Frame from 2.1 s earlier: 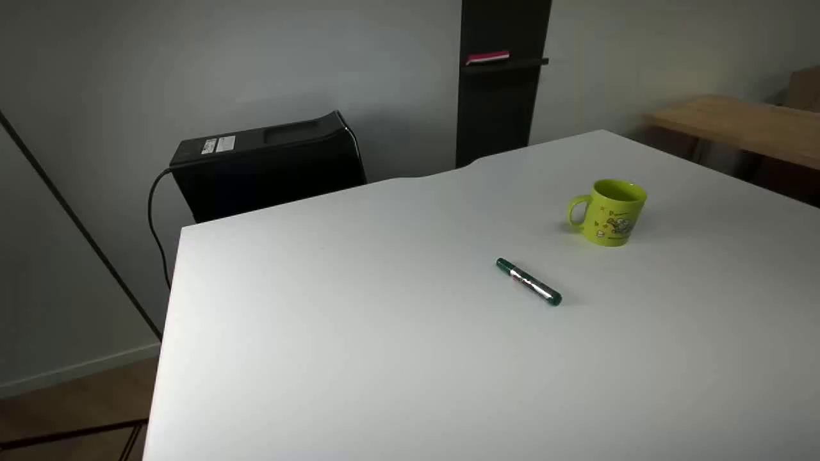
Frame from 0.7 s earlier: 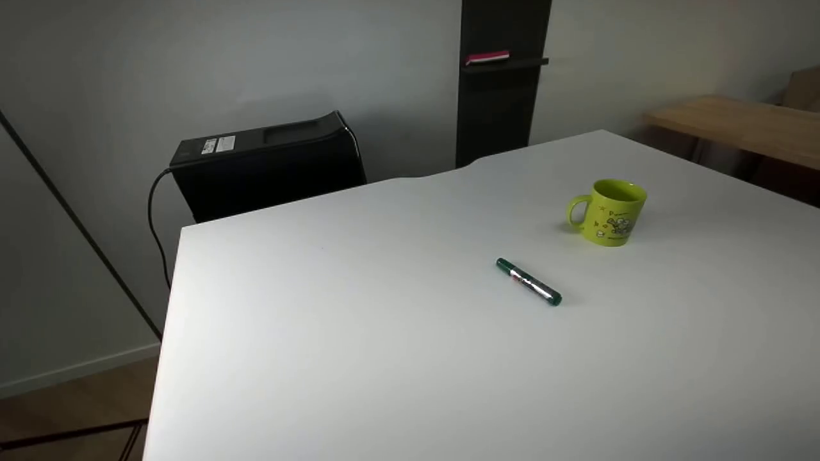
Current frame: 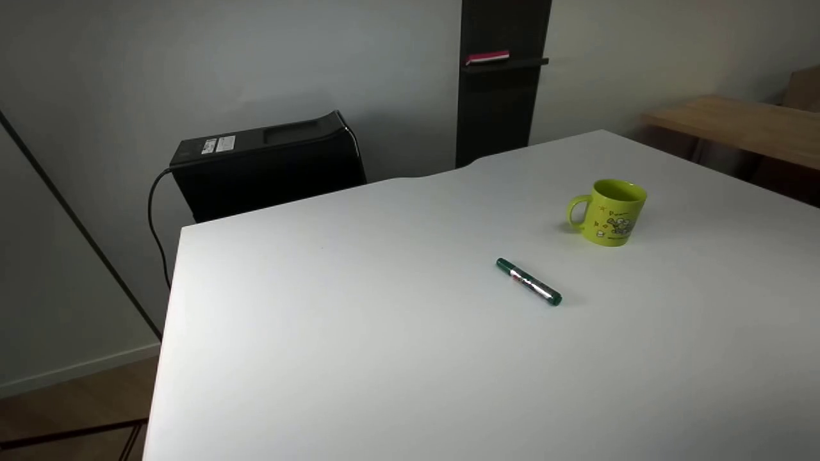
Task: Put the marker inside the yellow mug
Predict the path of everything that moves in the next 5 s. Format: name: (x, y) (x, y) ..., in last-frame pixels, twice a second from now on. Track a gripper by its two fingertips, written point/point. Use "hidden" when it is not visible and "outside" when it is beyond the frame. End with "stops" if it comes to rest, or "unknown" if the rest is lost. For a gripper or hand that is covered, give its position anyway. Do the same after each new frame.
gripper: outside outside outside/(801, 443) (781, 353)/(736, 403) (751, 337)/(705, 381) (751, 338)/(705, 382) (733, 322)/(691, 365) (670, 279)/(628, 312) (628, 270)/(587, 296) (603, 255)/(558, 275) (583, 249)/(537, 269)

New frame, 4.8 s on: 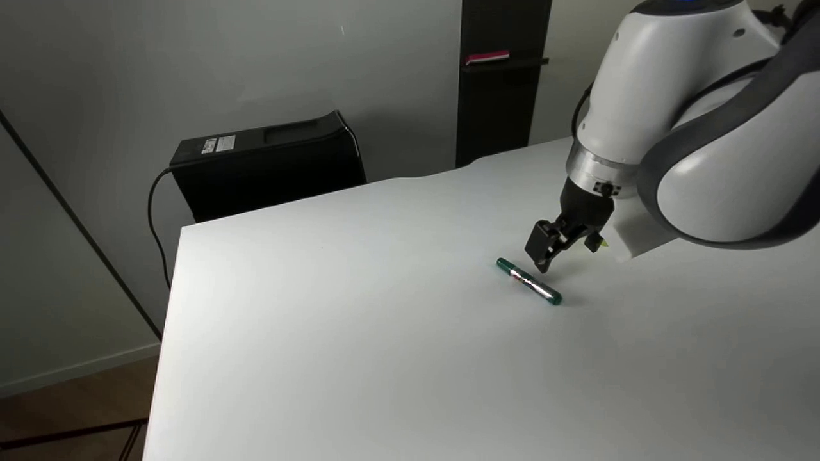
green marker: (529, 282) (527, 279) (525, 277) (526, 274) (532, 269) (535, 266) (543, 262) (565, 247) (592, 216) (627, 192) (646, 179)
gripper: (588, 248)/(542, 268) (581, 254)/(536, 273) (572, 253)/(528, 273) (563, 250)/(519, 271) (564, 260)/(519, 280) (563, 268)/(535, 281) (557, 272)/(547, 276) (578, 257)/(567, 261) (603, 226)/(591, 229) (640, 197)/(627, 199) (666, 189)/(651, 187)

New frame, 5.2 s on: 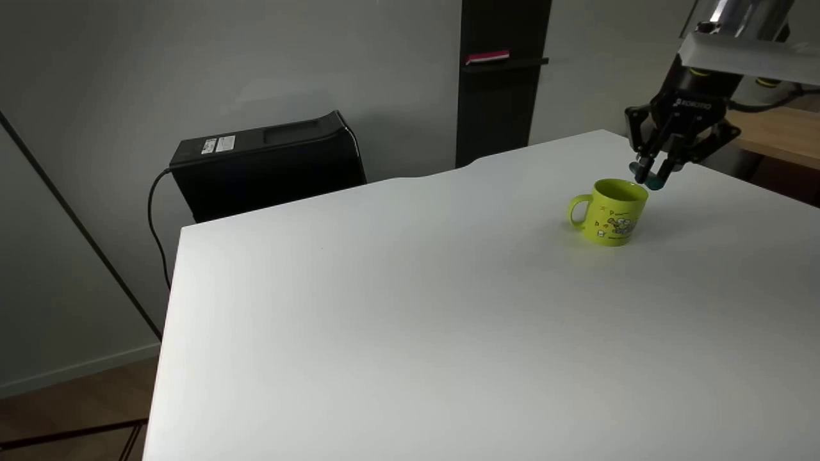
green marker: (646, 175) (628, 173) (625, 171) (624, 169) (623, 169) (623, 178) (630, 182) (614, 204) (611, 211) stops
gripper: (656, 185)/(641, 182) (633, 183)/(619, 177) (640, 180)/(627, 173) (638, 180)/(626, 172) (625, 176)/(614, 167) (625, 185)/(615, 176) (635, 188)/(625, 179) (644, 195)/(620, 174) (659, 201)/(615, 164) (649, 206)/(593, 182) (652, 206)/(591, 206)

